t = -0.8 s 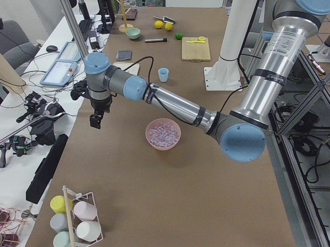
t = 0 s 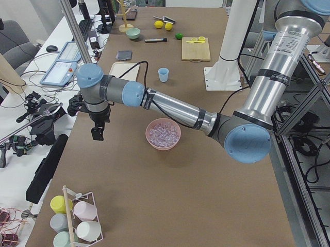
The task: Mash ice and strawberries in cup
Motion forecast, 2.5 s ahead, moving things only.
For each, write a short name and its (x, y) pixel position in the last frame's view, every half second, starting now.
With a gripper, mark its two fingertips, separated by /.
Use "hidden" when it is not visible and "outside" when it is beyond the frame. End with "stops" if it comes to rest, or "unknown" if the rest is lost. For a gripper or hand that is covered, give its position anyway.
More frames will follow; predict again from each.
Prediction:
robot's left gripper: (101, 139)/(107, 123) (101, 150)/(107, 134) (101, 155)/(107, 139) stops

